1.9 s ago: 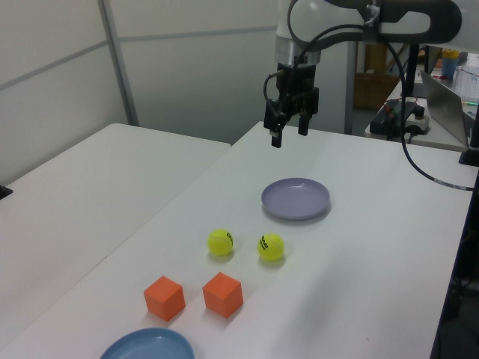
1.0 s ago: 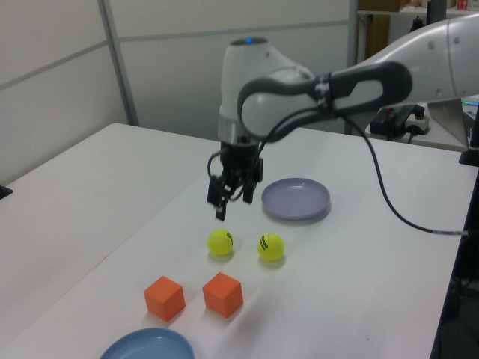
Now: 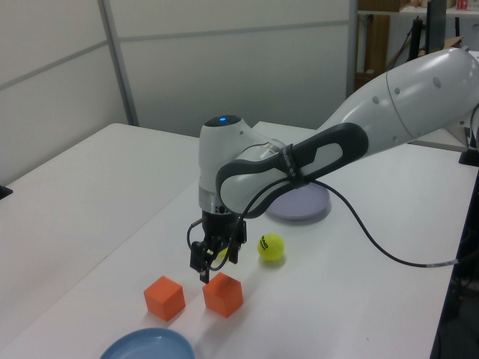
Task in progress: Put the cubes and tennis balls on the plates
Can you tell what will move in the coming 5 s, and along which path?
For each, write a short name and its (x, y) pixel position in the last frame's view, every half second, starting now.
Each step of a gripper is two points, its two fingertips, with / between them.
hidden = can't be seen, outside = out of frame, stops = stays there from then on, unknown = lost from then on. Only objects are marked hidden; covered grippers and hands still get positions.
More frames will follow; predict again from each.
orange cube: (223, 295) (223, 295) (223, 295) (218, 299) (204, 277) (164, 280) (142, 341) (144, 358) stops
gripper: (232, 263)/(205, 281) (235, 274)/(208, 293) (235, 281)/(209, 301) (231, 291)/(206, 310) (215, 274)/(197, 286) (175, 277)/(154, 290) (154, 333)/(131, 351) (153, 353)/outside (154, 339)/outside (153, 275)/(116, 290) (165, 270)/(130, 284)

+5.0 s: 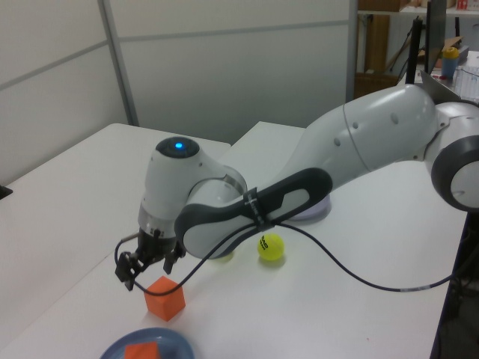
orange cube: (165, 298) (165, 298) (165, 298) (165, 299) (144, 287) (123, 289) (129, 329) (138, 340) stops
gripper: (166, 272)/(130, 286) (174, 274)/(140, 290) (178, 278)/(145, 295) (181, 287)/(151, 305) (154, 267)/(132, 277) (128, 285)/(103, 299) (139, 315)/(115, 331) (148, 328)/(124, 345) (155, 305)/(118, 330) (222, 213)/(189, 231) (289, 198)/(262, 213)

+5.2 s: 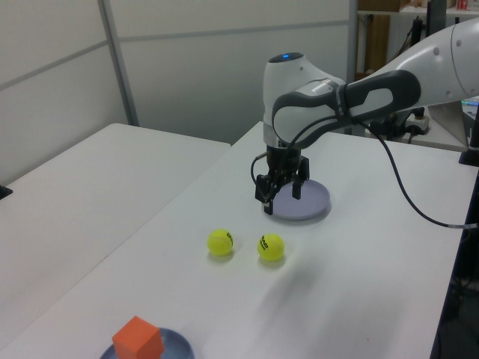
yellow tennis ball: (271, 247) (271, 247) (275, 244) (269, 238) (293, 186) (296, 188) (293, 198) stops
gripper: (295, 199)/(270, 214) (293, 227)/(269, 243) (287, 239)/(263, 256) (278, 240)/(260, 252) (302, 180)/(284, 186) (306, 193)/(287, 200) (299, 187)/(275, 196) (253, 198)/(228, 207) (235, 223)/(208, 233) (236, 234)/(210, 246) (229, 238)/(210, 246)

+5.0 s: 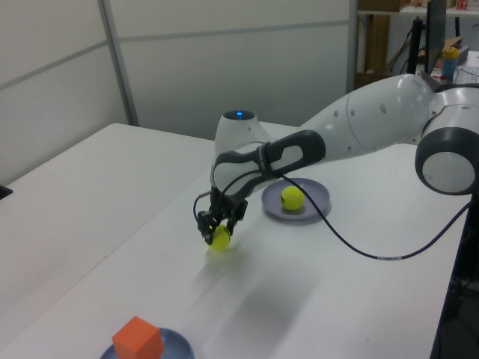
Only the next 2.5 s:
yellow tennis ball: (218, 238) (244, 176) (283, 176) (290, 181) (292, 184) (293, 185)
gripper: (229, 236)/(210, 244) (254, 177)/(235, 181) (295, 175)/(277, 178) (304, 178)/(281, 184) (298, 155)/(271, 160) (278, 149)/(250, 157)

